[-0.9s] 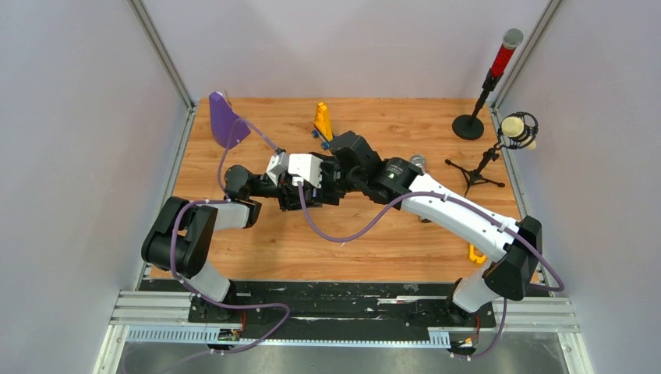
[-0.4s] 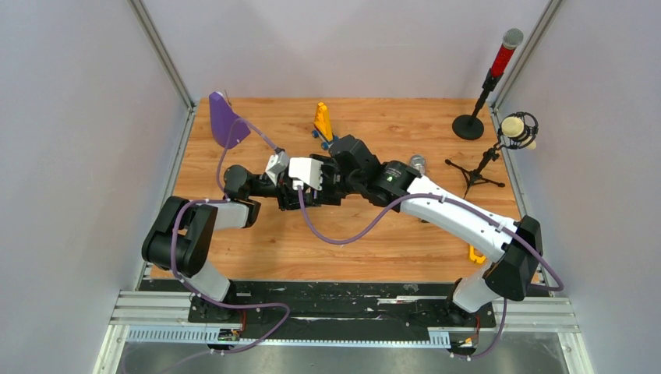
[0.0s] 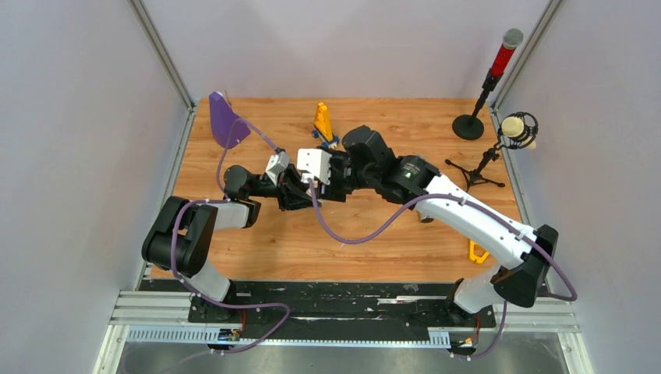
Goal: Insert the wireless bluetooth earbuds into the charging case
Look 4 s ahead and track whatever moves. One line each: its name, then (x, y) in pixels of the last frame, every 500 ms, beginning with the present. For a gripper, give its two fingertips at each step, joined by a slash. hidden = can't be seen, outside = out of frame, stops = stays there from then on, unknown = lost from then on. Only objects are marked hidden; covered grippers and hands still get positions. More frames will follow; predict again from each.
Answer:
white earbud charging case: hidden (318, 191) (332, 186) (346, 182) (358, 185) hidden hidden (368, 183) (368, 183)
robot's left gripper: (322, 197)/(321, 203) (322, 198)/(321, 204) (322, 198)/(321, 203) (337, 183)/(339, 187) (356, 196)/(360, 196) (364, 199)/(373, 197) (351, 197)/(369, 199) (264, 142)/(288, 174) (189, 172)/(227, 188)
robot's right gripper: (320, 189)/(322, 166) (330, 172)/(336, 151) (323, 196)/(324, 174) (379, 173)/(395, 143) (395, 176)/(415, 149) (398, 175)/(419, 148) (406, 171)/(431, 146) (437, 182)/(476, 160) (467, 199)/(514, 181)

